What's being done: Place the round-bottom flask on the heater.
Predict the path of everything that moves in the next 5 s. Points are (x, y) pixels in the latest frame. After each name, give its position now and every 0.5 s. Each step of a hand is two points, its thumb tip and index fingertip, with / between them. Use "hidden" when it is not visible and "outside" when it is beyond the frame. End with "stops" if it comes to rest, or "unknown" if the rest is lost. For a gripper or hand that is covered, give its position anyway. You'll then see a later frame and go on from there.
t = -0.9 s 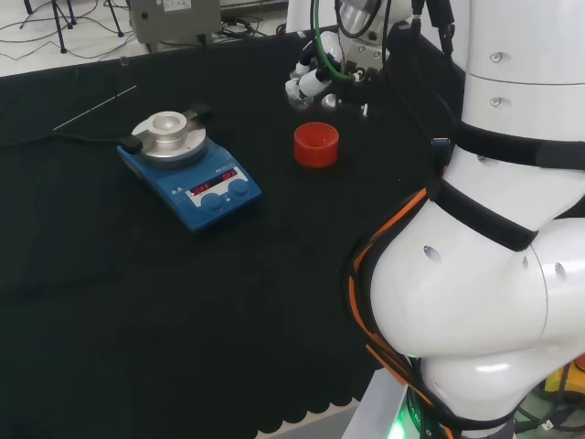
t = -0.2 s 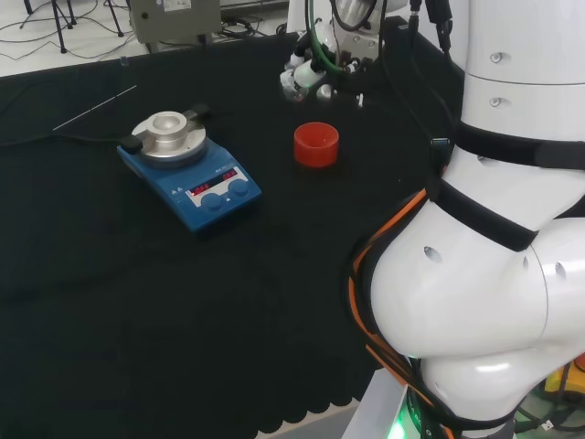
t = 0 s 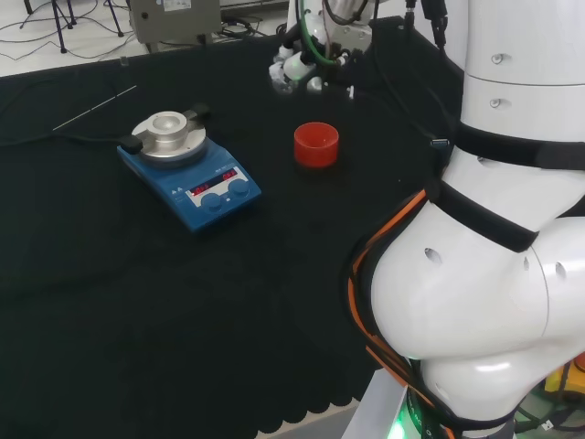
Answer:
round-bottom glass flask: (282, 80) (252, 71) (224, 68) (201, 76) (183, 84) (174, 91) (170, 99) (168, 106) (165, 112) (163, 116) (164, 118)
five-fingered robot hand: (283, 73)/(278, 63) (254, 65)/(248, 55) (226, 62)/(220, 52) (203, 69)/(196, 59) (186, 77)/(178, 67) (176, 84)/(169, 75) (172, 91)/(165, 82) (170, 98)/(162, 89) (167, 103)/(158, 95) (165, 107)/(154, 100) (166, 109)/(157, 102)

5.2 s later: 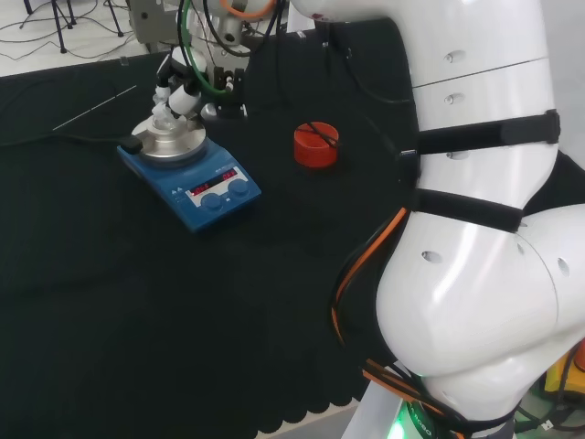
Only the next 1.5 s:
five-fingered robot hand: (168, 109)/(160, 102) (168, 107)/(160, 92) (163, 103)/(156, 77) (165, 100)/(157, 72)

